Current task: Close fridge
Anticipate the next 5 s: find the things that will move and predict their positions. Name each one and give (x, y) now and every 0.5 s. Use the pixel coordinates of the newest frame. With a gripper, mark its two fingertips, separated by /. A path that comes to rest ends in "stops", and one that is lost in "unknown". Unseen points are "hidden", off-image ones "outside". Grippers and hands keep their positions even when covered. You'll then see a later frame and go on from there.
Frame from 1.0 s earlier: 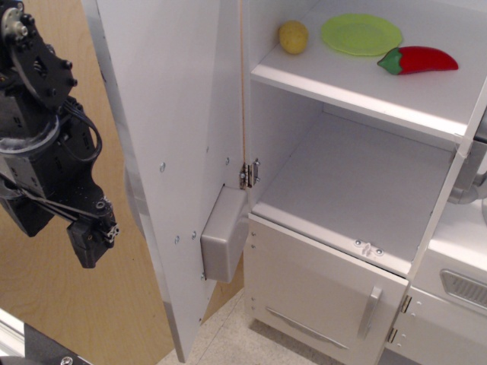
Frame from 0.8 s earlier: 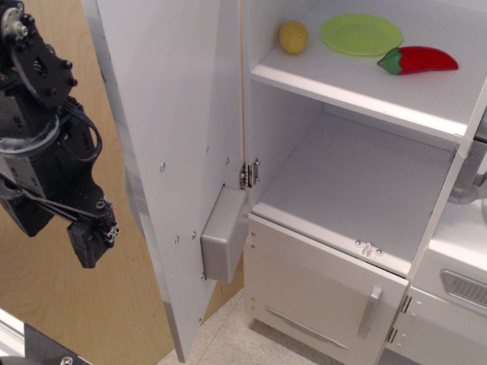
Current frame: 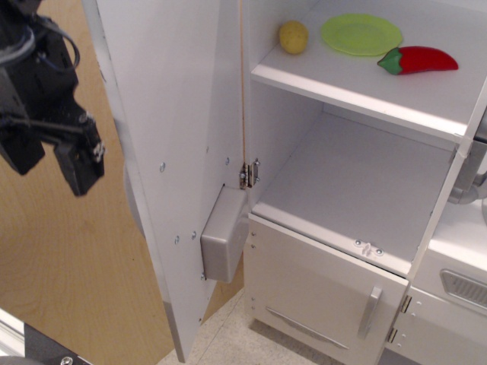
white fridge door with silver handle: (183, 133) (218, 136) (278, 141) (318, 140) (332, 135) (344, 131) (353, 125) (357, 122) (360, 119) stops
black robot gripper: (22, 174)/(80, 195) (62, 169)/(124, 189) (129, 166)/(193, 190) (193, 134)/(259, 154) (228, 115)/(292, 131) (245, 102)/(308, 115) (257, 93)/(320, 105) (274, 86)/(334, 96) (291, 78)/(351, 84) (291, 77)/(351, 82) (264, 105)/(326, 114)

